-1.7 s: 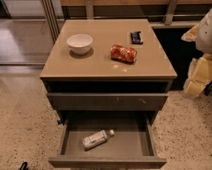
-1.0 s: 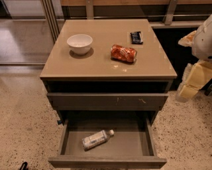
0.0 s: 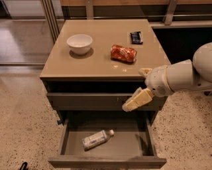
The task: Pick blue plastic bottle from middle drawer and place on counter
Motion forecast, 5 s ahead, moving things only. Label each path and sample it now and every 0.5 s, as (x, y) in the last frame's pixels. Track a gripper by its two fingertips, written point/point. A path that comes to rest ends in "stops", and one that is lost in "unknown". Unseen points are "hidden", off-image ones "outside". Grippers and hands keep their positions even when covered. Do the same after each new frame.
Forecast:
robot gripper with yellow fingers: (125, 109)/(139, 71) (123, 108)/(138, 70) (117, 116)/(133, 80) (109, 129)/(125, 95) (100, 142)/(118, 110) (98, 145)/(116, 114) (96, 148)/(114, 118) (91, 150)/(108, 122) (86, 151)/(103, 124) (88, 154)/(106, 127) (91, 149)/(109, 124)

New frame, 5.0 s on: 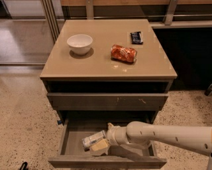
clear plastic bottle with blue and white label: (97, 139) (97, 139) (97, 139) (97, 139) (93, 139) (89, 140) (88, 139) (87, 140) (86, 139) (88, 136) (88, 130)
robot gripper with yellow fingers: (91, 149)/(109, 124) (91, 146)/(108, 121) (90, 147)/(106, 123) (89, 150)/(106, 127) (89, 148)/(102, 131) (91, 144)/(99, 134) (91, 143)/(97, 134) (90, 145)/(97, 135) (89, 145)/(96, 135) (91, 144)/(100, 133) (90, 141)/(100, 128)

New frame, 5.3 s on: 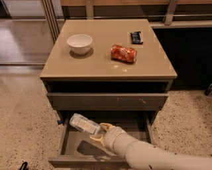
clear plastic bottle with blue and white label: (88, 126) (88, 123) (92, 111) (101, 100) (108, 90) (108, 91) (105, 80) (105, 70) (105, 65) (105, 63) (106, 62)
robot gripper with yellow fingers: (90, 137)/(100, 124) (89, 134)/(100, 121) (94, 123)/(106, 109) (104, 112)/(116, 98) (111, 102)/(123, 89) (111, 102)/(123, 88) (108, 92)/(119, 78) (108, 80)/(118, 66) (108, 74)/(118, 61) (109, 72)/(118, 59) (109, 70)/(118, 58)

